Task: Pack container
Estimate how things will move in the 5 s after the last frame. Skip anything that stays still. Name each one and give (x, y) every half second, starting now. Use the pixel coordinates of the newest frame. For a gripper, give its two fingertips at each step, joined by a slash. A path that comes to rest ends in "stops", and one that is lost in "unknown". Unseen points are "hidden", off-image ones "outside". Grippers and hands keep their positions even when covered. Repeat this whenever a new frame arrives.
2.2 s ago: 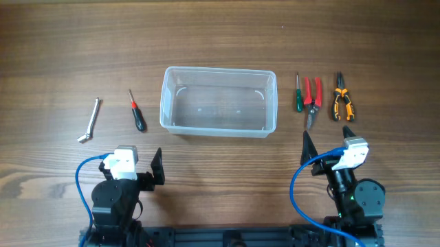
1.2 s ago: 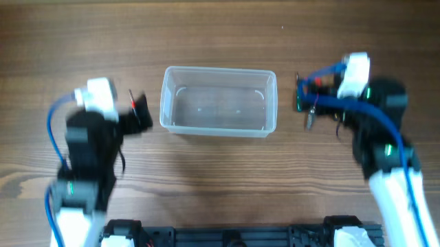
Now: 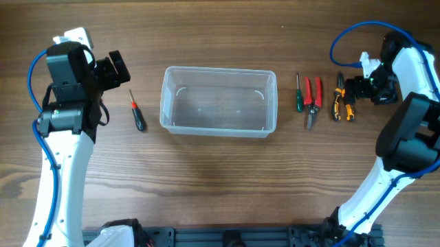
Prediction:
orange and black pliers: (342, 98) (342, 98) (346, 95) (234, 47) (227, 92) (241, 100) stops
robot's right gripper: (346, 103)/(374, 103) (346, 108)/(359, 109) (351, 106)/(354, 106) (248, 53)/(250, 50) (241, 94)/(241, 91) (254, 98)/(254, 91) (255, 69)/(262, 59) (331, 84)/(346, 86) (324, 89)/(338, 94) (318, 95)/(327, 97) (323, 95)/(325, 95)

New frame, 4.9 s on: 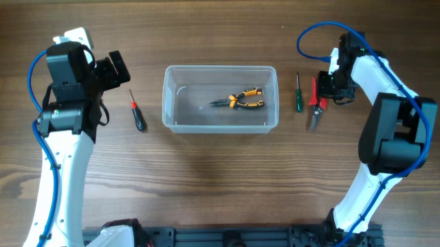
red-handled snips: (317, 103) (307, 87) (247, 101) (224, 111) (225, 117) (226, 121) stops
robot's right gripper: (322, 95)/(325, 95) (322, 49)/(325, 48) (211, 85)/(211, 82) (221, 114)/(221, 110) (229, 61)/(233, 53) (310, 71)/(315, 72) (300, 96)/(313, 97) (295, 96)/(308, 97) (292, 100)/(301, 100) (292, 77)/(294, 77) (210, 78)/(211, 76)

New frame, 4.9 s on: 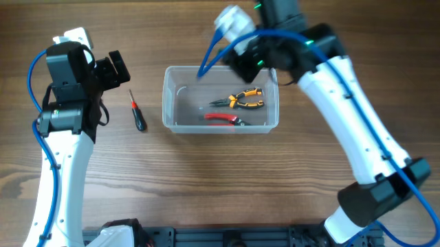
silver socket wrench: hidden hidden hidden hidden (90, 121) (91, 121) (93, 121) (117, 119) (172, 112) (205, 108) (205, 108)
robot's left gripper: (78, 68)/(117, 57) (78, 68)/(117, 57) (79, 68)/(117, 57) (85, 70)/(123, 60) (97, 122)/(128, 111) (82, 125)/(102, 125) (94, 126)/(96, 126) (92, 62)/(93, 62) (205, 95)/(205, 97) (177, 60)/(196, 78) (113, 104)/(135, 87)
robot's right gripper: (222, 62)/(224, 60) (201, 125)/(201, 123) (212, 118)/(214, 106) (307, 22)/(332, 23) (345, 19)/(377, 31) stops

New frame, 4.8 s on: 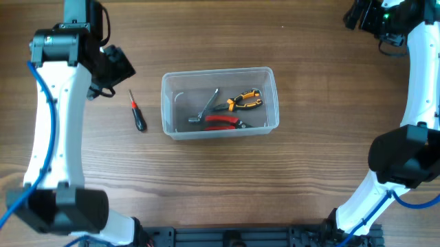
black and red screwdriver: (137, 112) (137, 112) (137, 112) (140, 58) (174, 77) (194, 97) (193, 92) stops
robot's left gripper: (103, 85)/(128, 72) (125, 112)/(143, 105) (131, 116)/(144, 113) (136, 110)/(138, 109) (199, 85)/(200, 86) (181, 83)/(192, 111) (52, 54)/(97, 43) (30, 69)/(69, 48) stops
robot's right gripper: (345, 18)/(377, 30) (345, 18)/(377, 30) (345, 18)/(377, 30) (345, 18)/(377, 30) (345, 18)/(377, 30) (345, 18)/(377, 30) (346, 11)/(376, 29) (348, 4)/(373, 27) outside/(351, 31) (376, 38)/(371, 88) (355, 110)/(389, 130)

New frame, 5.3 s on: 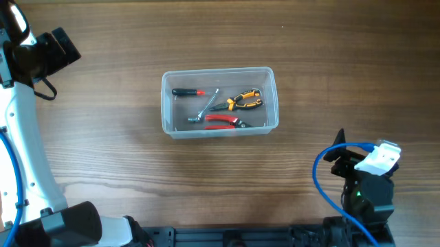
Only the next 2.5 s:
robot's left gripper: (31, 69)/(70, 48) (31, 69)/(70, 48) (41, 72)/(80, 53) (100, 130)/(135, 121) (108, 143)/(139, 133) (108, 143)/(139, 133)
robot's right gripper: (341, 131)/(378, 144) (325, 138)/(361, 146) stops

